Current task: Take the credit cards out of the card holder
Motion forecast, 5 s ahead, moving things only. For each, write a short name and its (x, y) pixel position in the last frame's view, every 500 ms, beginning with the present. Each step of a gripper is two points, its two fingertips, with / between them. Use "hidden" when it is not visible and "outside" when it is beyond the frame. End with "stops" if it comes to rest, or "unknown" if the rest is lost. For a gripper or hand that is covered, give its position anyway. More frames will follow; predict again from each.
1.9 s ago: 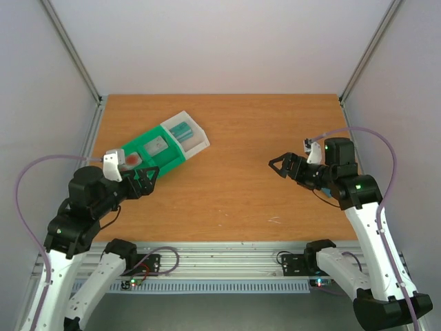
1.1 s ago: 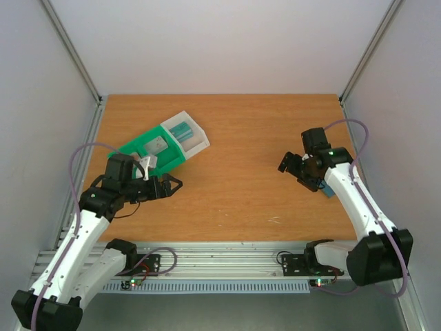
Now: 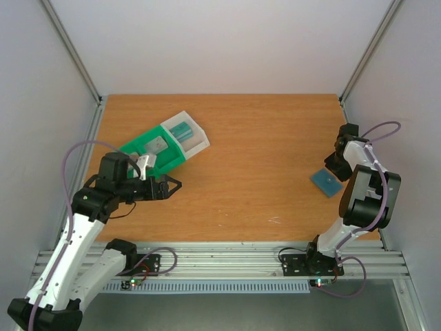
blue card holder: (326, 183) (326, 183) (319, 179) (295, 176) (277, 180) (261, 186) (259, 188) (258, 190) (252, 193) (244, 197) (235, 201)
robot's left gripper: (163, 185)/(182, 185) (166, 179)/(183, 181) (171, 182)/(187, 181) (170, 183)/(186, 181) (169, 183)/(185, 181) (168, 183)/(184, 182) (168, 186)/(184, 184) (168, 189)/(185, 186) (167, 192)/(184, 188) (166, 193)/(183, 188) (168, 197)/(184, 191)
robot's right gripper: (333, 169)/(342, 173) (327, 172)/(335, 177) (323, 171)/(329, 175) (297, 166)/(302, 167) (264, 170)/(268, 170) (254, 177)/(261, 176) (254, 181)/(261, 179) (253, 182)/(260, 181) (254, 184)/(257, 183) (254, 180)/(255, 180) (237, 188)/(237, 187)

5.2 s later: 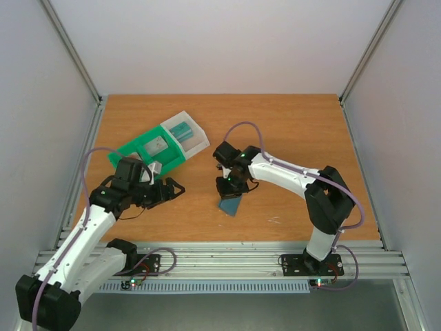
blue card holder: (231, 203) (226, 207) (222, 210) (220, 210) (214, 208) (216, 209) (218, 209) (218, 209) (217, 208) stops
robot's left gripper: (169, 196)/(185, 190) (174, 195)/(189, 189) (183, 198)/(198, 194) (195, 208)/(210, 205) (197, 208)/(214, 207) (199, 211)/(211, 210) (203, 212)/(203, 212) (206, 208)/(206, 208) (208, 205)/(208, 205) (207, 205)/(207, 205) (200, 210)/(200, 210)
robot's right gripper: (221, 197)/(222, 196) (218, 203)/(224, 199) (222, 205)/(229, 201) (224, 207)/(227, 206) (220, 203)/(220, 203) (221, 204)/(221, 204) (225, 206)/(227, 205) (226, 209)/(234, 206) (218, 209)/(231, 204) (223, 207)/(226, 206) (225, 205)/(225, 205)

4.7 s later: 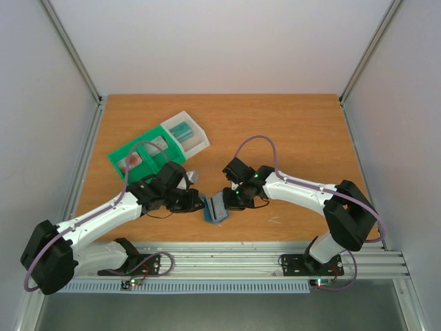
robot's left gripper: (204, 206)/(204, 206) (198, 213)/(198, 213) (197, 215)/(197, 215) (197, 215)/(197, 215) (195, 215)/(195, 215) (197, 214)/(197, 214) (190, 211)/(196, 211) (191, 210)/(200, 207) (192, 210)/(201, 207) (199, 207)/(201, 206) (206, 207)/(206, 207)
robot's right gripper: (225, 206)/(225, 206) (225, 204)/(225, 204) (221, 206)/(221, 206) (233, 207)/(234, 207) (228, 202)/(233, 200) (216, 205)/(226, 200) (230, 209)/(231, 209) (231, 210)/(232, 210) (232, 211)/(232, 211) (231, 210)/(232, 210) (230, 208)/(237, 205)

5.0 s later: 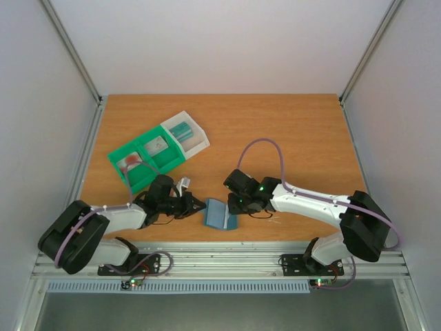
robot's left gripper: (206, 206)/(206, 206) (203, 207)/(203, 207) (202, 208)/(202, 208) (200, 208)/(200, 208) (198, 209)/(198, 209) (198, 209)/(198, 209) stops
robot's right gripper: (230, 207)/(236, 204) (215, 211)/(226, 206) (203, 215)/(216, 210) (203, 217)/(218, 211) (203, 219)/(218, 215) (204, 221)/(216, 217) (209, 220)/(222, 215) (218, 218)/(228, 214) (215, 213)/(227, 208) (202, 218)/(216, 211) (200, 220)/(213, 215)

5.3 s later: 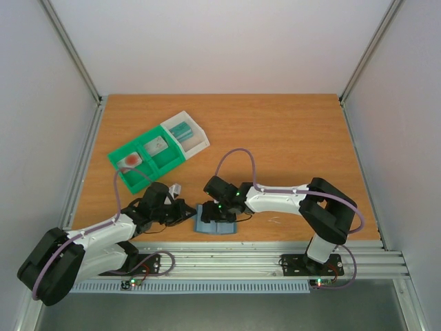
robot's right gripper: (202, 221)/(214, 216) (207, 220)/(219, 215) (216, 218)/(226, 214) (222, 212)/(230, 209) (208, 214)/(213, 212) (200, 223)/(211, 217) (196, 225)/(211, 217) (195, 225)/(210, 217) (198, 224)/(211, 217) (200, 222)/(213, 215) (202, 220)/(213, 215)

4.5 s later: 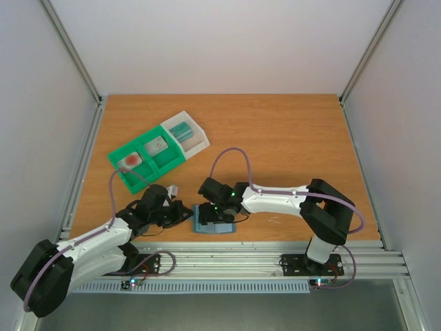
robot's left gripper: (193, 213)/(193, 213) (193, 212)/(193, 212) (193, 212)/(193, 212) (193, 212)/(193, 212) (193, 212)/(193, 212) (191, 213)/(192, 212) (187, 208)/(195, 205) (195, 208)/(201, 205) (203, 211)/(207, 209) stops
robot's right gripper: (200, 222)/(213, 215) (202, 220)/(213, 215) (203, 220)/(214, 214) (207, 220)/(222, 212) (209, 219)/(226, 210) (219, 217)/(235, 208) (222, 211)/(229, 207) (223, 213)/(227, 210) (228, 218)/(230, 217) (229, 218)/(231, 216) (222, 211)/(225, 210)

